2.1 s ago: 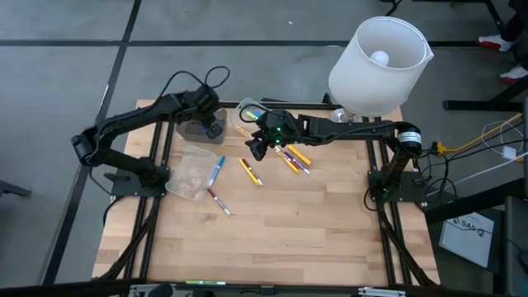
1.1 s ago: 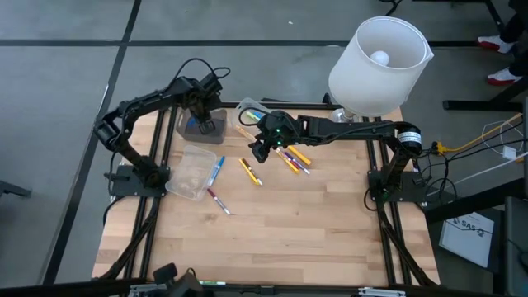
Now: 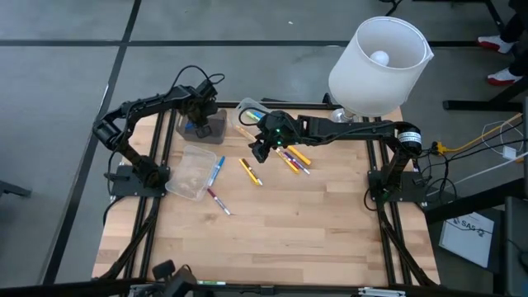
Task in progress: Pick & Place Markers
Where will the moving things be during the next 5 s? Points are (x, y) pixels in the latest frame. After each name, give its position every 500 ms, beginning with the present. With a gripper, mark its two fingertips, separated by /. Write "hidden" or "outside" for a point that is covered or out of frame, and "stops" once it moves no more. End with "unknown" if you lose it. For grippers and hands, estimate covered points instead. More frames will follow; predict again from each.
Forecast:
robot's left gripper: (202, 122)/(202, 123) (201, 119)/(201, 121) (200, 119)/(202, 122) (198, 117)/(200, 121) (205, 111)/(208, 114) (224, 108)/(225, 111) (242, 126)/(243, 130) (246, 134)/(247, 138) stops
robot's right gripper: (249, 144)/(256, 137) (249, 144)/(256, 137) (249, 144)/(256, 137) (249, 144)/(256, 137) (252, 145)/(258, 138) (260, 150)/(267, 143) (280, 159)/(288, 153) (294, 164)/(301, 160) (296, 164)/(299, 161) stops

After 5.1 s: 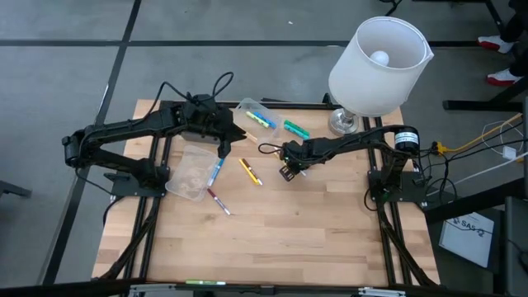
purple marker: (295, 163) (295, 163) (295, 163) (295, 163) hidden hidden hidden hidden (262, 137) (252, 125) (249, 121)
pink marker: (285, 161) (285, 161) (285, 161) (285, 161) (285, 161) (271, 167) stops
yellow marker: (285, 163) (285, 163) (285, 163) (285, 163) (284, 165) (276, 173) (273, 177) stops
robot's left gripper: (246, 133)/(247, 137) (246, 133)/(247, 137) (246, 133)/(247, 137) (246, 133)/(247, 137) (246, 133)/(247, 137) (246, 133)/(247, 137) (241, 128)/(242, 132) (233, 118)/(234, 122) (232, 105)/(234, 109) (229, 101)/(232, 105) (234, 109)/(238, 115)
robot's right gripper: (293, 167)/(298, 163) (290, 163)/(297, 157) (298, 166)/(305, 160) (296, 168)/(301, 163) (298, 171)/(302, 166) (300, 171)/(301, 170) (299, 169)/(299, 169) (287, 160)/(288, 159) (264, 144)/(265, 143) (256, 135)/(256, 134) (251, 130)/(251, 129)

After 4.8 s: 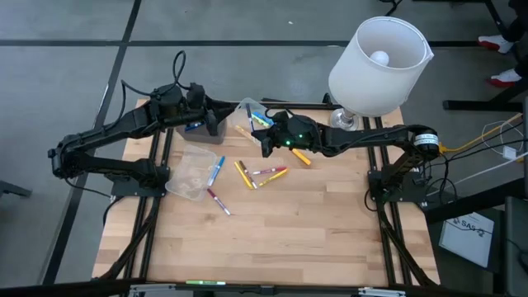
purple marker: (250, 121) (248, 120) (248, 120) (248, 120) (248, 121) (248, 121) (248, 122) (245, 123) (232, 122) (220, 121) (209, 120)
robot's left gripper: (231, 104)/(234, 109) (244, 116)/(247, 122) (248, 115)/(251, 122) (249, 116)/(250, 120) (249, 118)/(250, 119) (249, 118)/(250, 119) (249, 119)/(249, 120) (247, 119)/(247, 120) (236, 118)/(237, 119) (220, 113)/(221, 115) (212, 104)/(213, 105)
robot's right gripper: (253, 131)/(254, 130) (250, 130)/(250, 129) (249, 129)/(250, 128) (249, 129)/(250, 128) (249, 129)/(250, 128) (249, 130)/(251, 128) (251, 138)/(256, 133) (265, 156)/(272, 149) (272, 159)/(279, 152) stops

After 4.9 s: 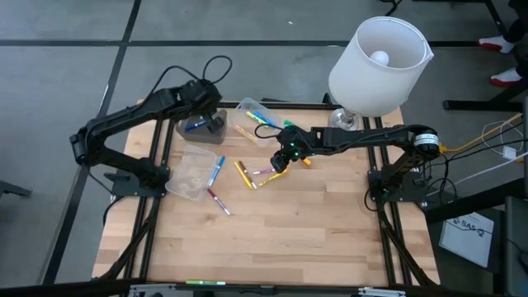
robot's left gripper: (213, 104)/(214, 106) (213, 107)/(213, 108) (208, 113)/(209, 114) (205, 116)/(206, 117) (206, 116)/(207, 117) (202, 120)/(203, 122) (202, 120)/(204, 124) (202, 117)/(204, 121) (207, 113)/(209, 116) (224, 110)/(226, 112) (236, 124)/(236, 127)

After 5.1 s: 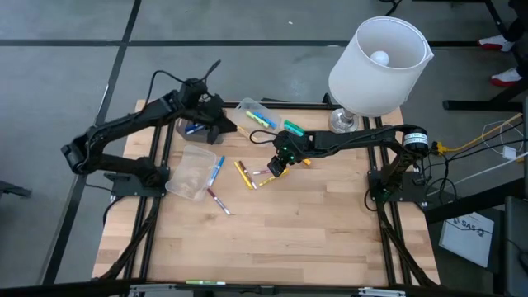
maroon-capped marker: (219, 202) (219, 202) (219, 202) (219, 202) (219, 202) hidden hidden (219, 201) (222, 196) (224, 190) (237, 171)
robot's left gripper: (237, 128)/(237, 131) (237, 151)/(236, 154) (233, 166)/(231, 170) (227, 178)/(225, 182) (225, 196)/(222, 199) (222, 203)/(220, 205) (223, 202)/(220, 204) (224, 202)/(223, 203) (225, 198)/(224, 199) (229, 191)/(228, 192) (243, 169)/(242, 170)
robot's right gripper: (271, 162)/(279, 155) (272, 162)/(279, 155) (272, 162)/(279, 156) (275, 163)/(282, 157) (275, 163)/(282, 157) (280, 162)/(288, 155) (280, 162)/(288, 155) (280, 162)/(288, 155) (280, 162)/(288, 156) (286, 166)/(293, 160) (280, 164)/(288, 158)

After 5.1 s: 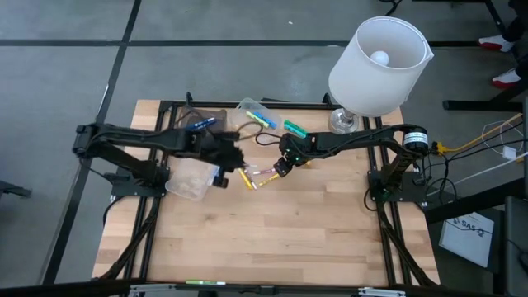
maroon-capped marker: (239, 167) (239, 148) (223, 135) (210, 139) (196, 150) (187, 158) (188, 167) (190, 172) (195, 161) (199, 143) (200, 126)
robot's left gripper: (245, 164)/(245, 166) (248, 142)/(249, 143) (227, 129)/(228, 131) (211, 137)/(212, 138) (197, 150)/(198, 151) (190, 155)/(191, 156) (193, 165)/(194, 166) (194, 171)/(195, 171) (199, 163)/(200, 164) (201, 141)/(202, 141) (202, 124)/(203, 125)

